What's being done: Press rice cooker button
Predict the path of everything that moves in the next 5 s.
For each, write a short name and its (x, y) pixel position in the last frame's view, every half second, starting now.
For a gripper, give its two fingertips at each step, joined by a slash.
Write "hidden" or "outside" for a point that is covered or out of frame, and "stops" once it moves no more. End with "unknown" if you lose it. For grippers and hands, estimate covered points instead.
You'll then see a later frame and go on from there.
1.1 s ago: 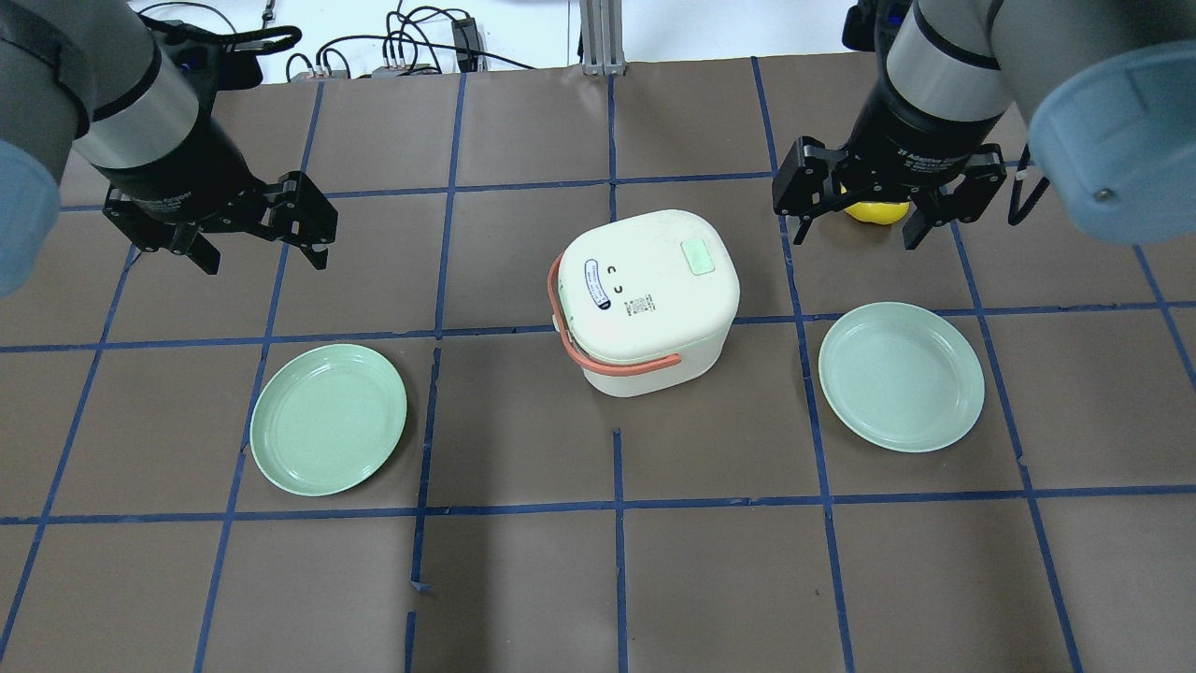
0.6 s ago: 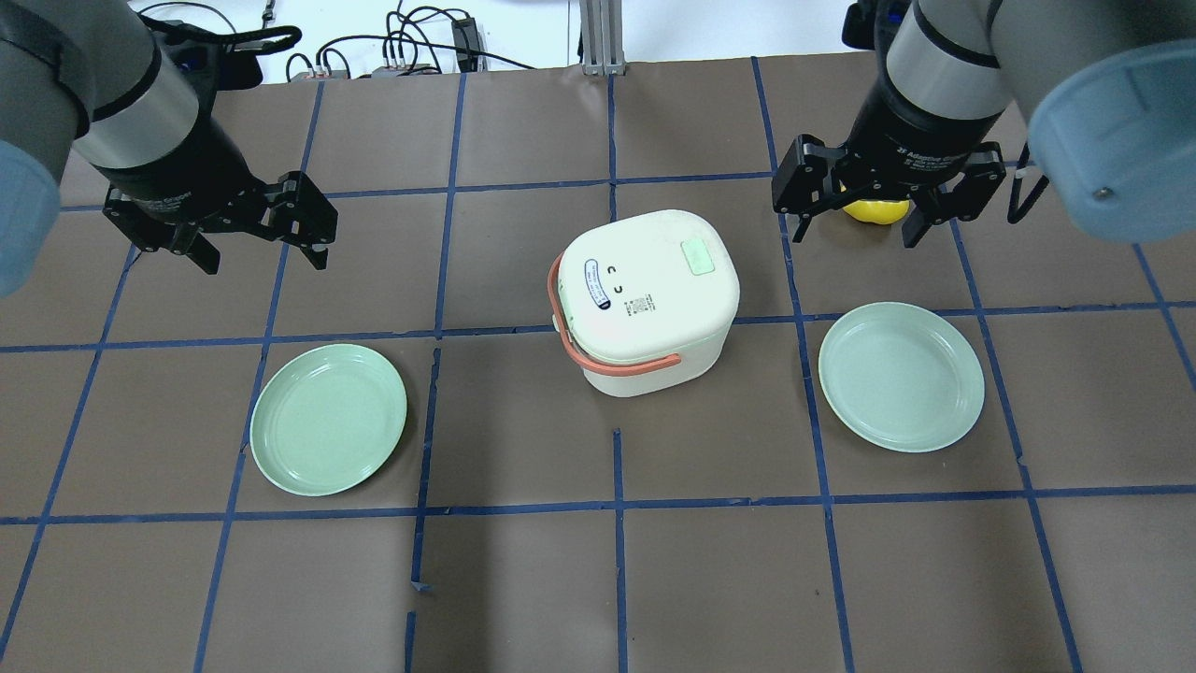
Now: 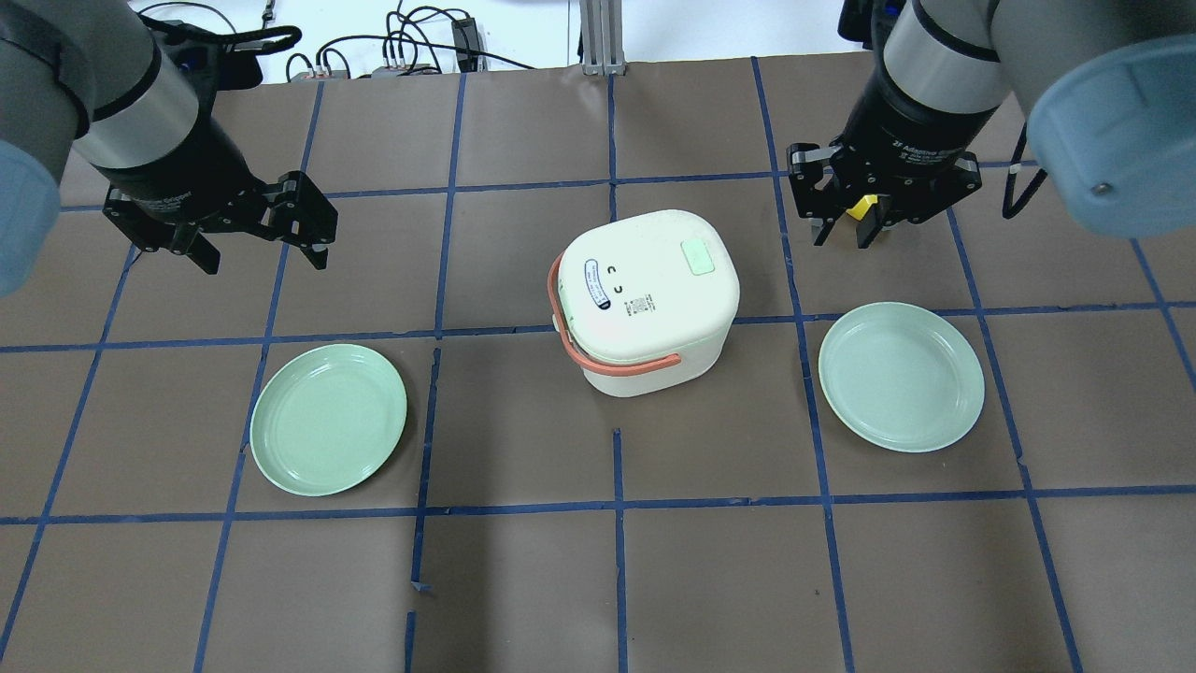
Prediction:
white rice cooker lid: (647, 284) (647, 284) (647, 284) (647, 284) (647, 284) (647, 284) (647, 285) (647, 285) (649, 280) (650, 276) (626, 261)
robot's right gripper: (808, 235)/(869, 239) (802, 234)/(803, 234) (759, 233)/(760, 233) (724, 233)/(724, 233) (708, 239)/(709, 239) (701, 247)/(701, 247) (699, 250)/(699, 250) (698, 252)/(698, 252) (698, 251)/(699, 251) (705, 244)/(706, 244) (722, 234)/(750, 235)

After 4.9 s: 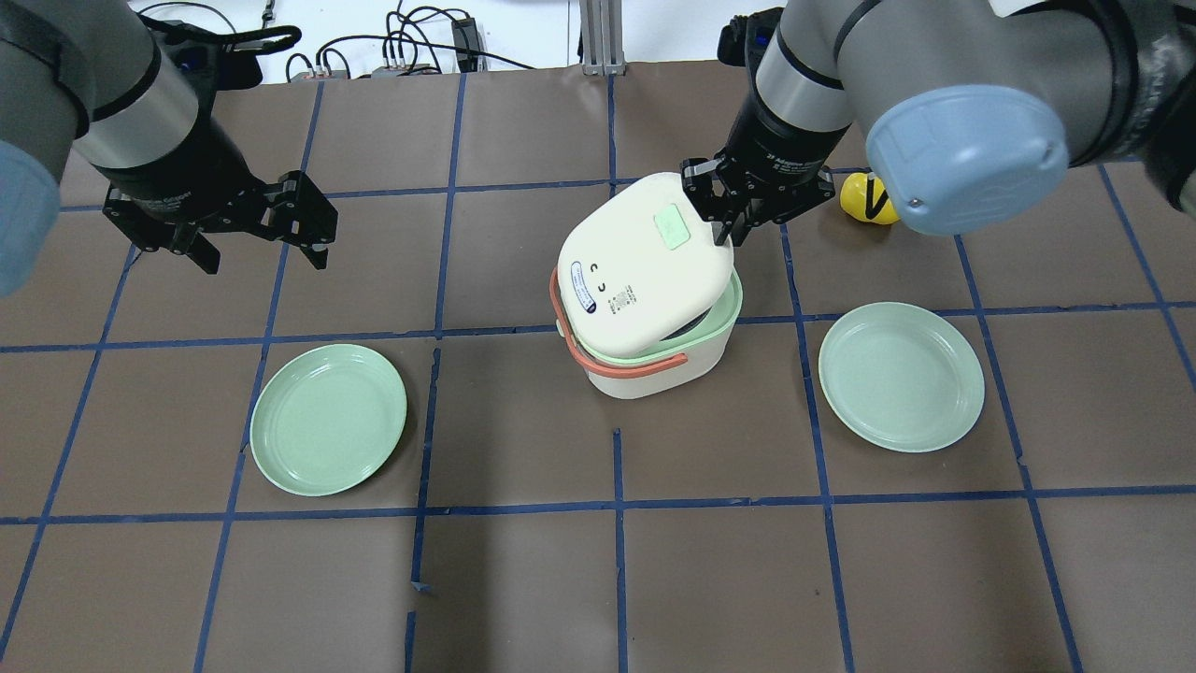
white rice cooker lid: (643, 264) (585, 255) stops
robot's right gripper: (719, 238)/(733, 238) (727, 217)/(813, 218) (778, 190)/(881, 198) (818, 212)/(919, 223) (826, 232)/(928, 243) (835, 241)/(940, 251) (835, 243)/(940, 253) (827, 243)/(929, 254) (819, 235)/(919, 246) (819, 206)/(920, 216) (818, 195)/(920, 205)

